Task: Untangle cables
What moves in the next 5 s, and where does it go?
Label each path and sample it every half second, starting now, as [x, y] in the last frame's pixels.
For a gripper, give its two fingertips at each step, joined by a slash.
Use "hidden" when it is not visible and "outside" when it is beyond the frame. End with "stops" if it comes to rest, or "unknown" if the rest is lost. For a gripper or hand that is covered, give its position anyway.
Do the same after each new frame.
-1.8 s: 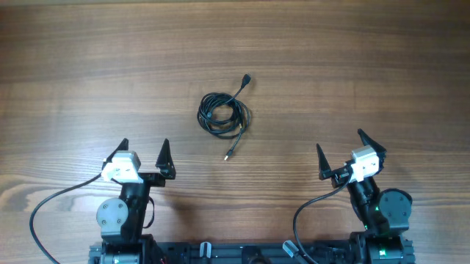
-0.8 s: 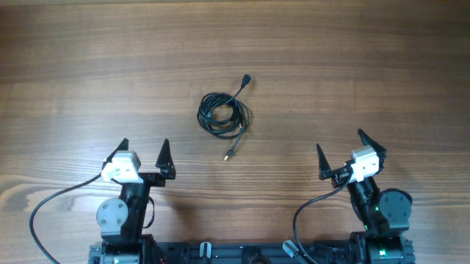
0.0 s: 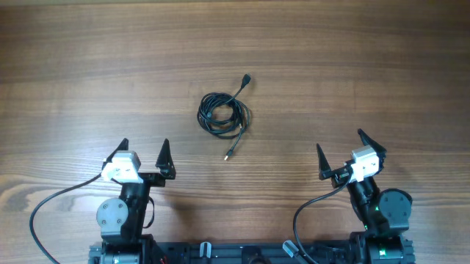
thick black cable: [224, 113] [224, 113] [224, 113] [224, 113] [225, 113] [229, 113] [235, 93] [229, 84] [228, 85] [227, 90] [226, 83]
thin black cable: [226, 119] [226, 119] [226, 119] [226, 119] [227, 119] [230, 119] [235, 100] [229, 95] [227, 98] [226, 103] [225, 89]
black cable with silver plug: [222, 116] [222, 116] [222, 116] [222, 116] [223, 116] [227, 116] [234, 96] [229, 90] [227, 93] [226, 98] [234, 90]
robot's left gripper: [128, 140]/[166, 140] [128, 140]/[166, 140] [134, 106]/[171, 106] [177, 99]/[200, 93] [188, 120]/[205, 108] [214, 122]/[220, 113] [230, 100]/[230, 100] [219, 84]/[219, 84] [223, 92]/[223, 92] [222, 94]/[222, 94] [207, 90]/[208, 90]
robot's right gripper: [318, 144]/[357, 131] [318, 144]/[357, 131] [318, 144]/[357, 131] [316, 131]/[349, 121] [314, 78]/[348, 76] [309, 82]/[341, 85] [309, 83]/[339, 85] [256, 89]/[278, 83] [240, 90]/[261, 75] [247, 91]/[249, 90] [295, 98]/[295, 98]

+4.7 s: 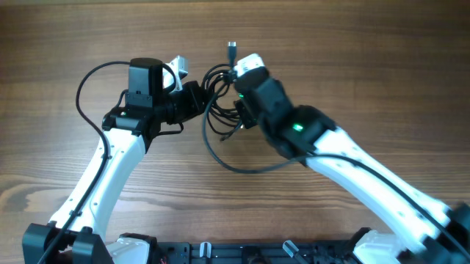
thick black cable: [226, 93] [225, 77] [224, 73] [229, 78] [238, 88] [242, 95] [229, 84] [222, 84] [221, 93] [222, 104] [222, 106]
thin black cable: [225, 106] [224, 79] [223, 83] [228, 91] [236, 100] [239, 105] [225, 92] [222, 87] [222, 94] [222, 103] [222, 108]
black cable with silver plug: [225, 100] [238, 85] [229, 80] [230, 85] [238, 95] [241, 101] [224, 93] [219, 95] [221, 103] [224, 111] [224, 114]
robot's left gripper: [215, 97]/[215, 96] [198, 67]/[198, 66] [194, 64]/[194, 64] [222, 81]/[223, 81] [234, 94]/[234, 94] [230, 85]/[230, 85] [232, 68]/[232, 68] [223, 54]/[223, 54] [204, 64]/[204, 64] [202, 73]/[201, 73] [199, 80]/[199, 80]
robot's right gripper: [251, 89]/[251, 89] [287, 111]/[288, 111] [239, 78]/[265, 72] [241, 60]/[263, 53] [249, 52]/[271, 46] [255, 58]/[260, 57] [234, 81]/[240, 80] [250, 68]/[274, 67] [219, 74]/[238, 72] [210, 94]/[226, 94] [214, 98]/[214, 98]

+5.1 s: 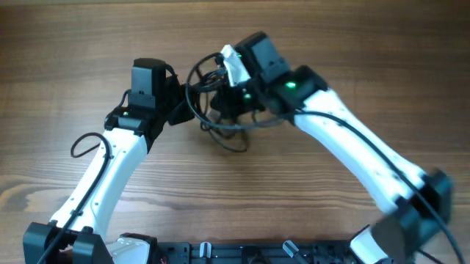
thick black cable: [222, 106] [261, 99] [249, 124] [240, 143] [240, 124] [241, 92] [257, 104] [253, 115] [259, 104] [269, 88] [278, 75]
thin black cable: [222, 109] [231, 104] [230, 105] [230, 107] [234, 94] [239, 69] [241, 83] [239, 106] [243, 117] [249, 124] [255, 131]
black cable with silver plug: [224, 114] [233, 107] [235, 105] [236, 104] [239, 88] [242, 59] [240, 76] [232, 101] [233, 119] [237, 135] [241, 150]
robot's left gripper: [194, 91]/[194, 90] [200, 90]/[200, 90] [211, 65]/[211, 65] [229, 83]/[229, 83] [227, 82]/[227, 82] [215, 87]/[216, 87] [215, 71]/[215, 71] [213, 68]/[213, 67] [193, 42]/[193, 42] [157, 45]/[157, 44] [161, 71]/[161, 64]
robot's right gripper: [213, 104]/[213, 104] [312, 72]/[312, 72] [290, 80]/[306, 79] [240, 89]/[252, 79] [246, 94]/[249, 92] [287, 58]/[288, 57] [289, 65]/[304, 63] [242, 85]/[258, 72] [242, 84]/[254, 76] [263, 59]/[263, 59] [318, 38]/[318, 38]

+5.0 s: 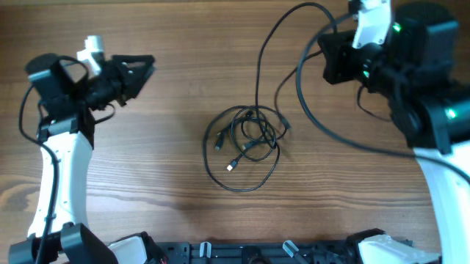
thick black cable: [278, 73] [278, 99] [274, 113] [279, 90] [291, 80] [344, 71] [301, 48] [330, 34] [447, 60] [430, 80] [432, 88]
thin black cable: [255, 131] [255, 131] [255, 131] [268, 118] [280, 114] [294, 118] [298, 119] stops
black cable with silver plug: [241, 150] [241, 151] [242, 151] [253, 138] [263, 133] [267, 133] stops
robot's left gripper: [154, 67]/[154, 60] [200, 107]/[210, 99] [174, 104]/[186, 89] [170, 109]/[191, 84] stops
robot's right gripper: [320, 38]/[321, 38] [290, 67]/[320, 69] [255, 92]/[272, 90] [274, 48]/[274, 48] [297, 3]/[298, 3] outside outside outside outside [469, 17]/outside [323, 48]/[350, 56]

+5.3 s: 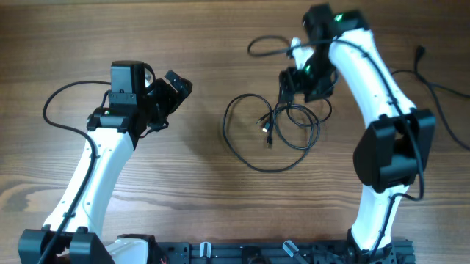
thin black cable: [298, 119] [298, 119] [281, 63] [314, 32] [408, 54] [433, 62] stops
black cable with silver plug: [267, 133] [267, 133] [267, 133] [267, 133] [267, 133] [267, 133] [267, 133] [267, 132] [259, 121] [228, 84] [232, 89]
robot's left gripper: [169, 109]/[190, 84] [169, 109]/[190, 84] [169, 109]/[190, 84] [169, 109]/[190, 84] [169, 109]/[190, 84] [169, 109]/[190, 84] [204, 115]/[223, 107] [225, 134]/[238, 132] [215, 109]/[215, 109] [190, 78]/[191, 78] [186, 78]/[186, 78]
robot's right gripper: [280, 104]/[304, 103] [280, 119]/[289, 117] [265, 67]/[266, 67] outside outside [327, 36]/[361, 43] [277, 62]/[312, 59] [278, 62]/[313, 59] [265, 63]/[296, 56] [217, 94]/[234, 72] [207, 104]/[221, 84]

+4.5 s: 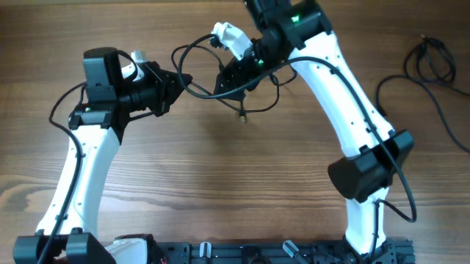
black cable with silver plug: [228, 84] [232, 89] [236, 89] [381, 102] [436, 104] [418, 97] [402, 91] stops
robot's left gripper: [190, 78]/[191, 78] [186, 78]/[186, 78] [167, 95]/[169, 76] [176, 95]/[194, 68] [175, 95]/[194, 68] [175, 95]/[194, 68] [175, 95]/[194, 68] [175, 95]/[193, 68] [174, 94]/[193, 68] [174, 94]/[193, 68] [174, 101]/[193, 74]
robot's right gripper: [217, 94]/[234, 72] [207, 104]/[221, 84] [233, 83]/[233, 83] [460, 9]/[460, 9] outside [413, 11]/[443, 29] [293, 42]/[334, 35] [301, 46]/[344, 29] [324, 128]/[366, 113] [316, 145]/[355, 130] [316, 145]/[355, 130]

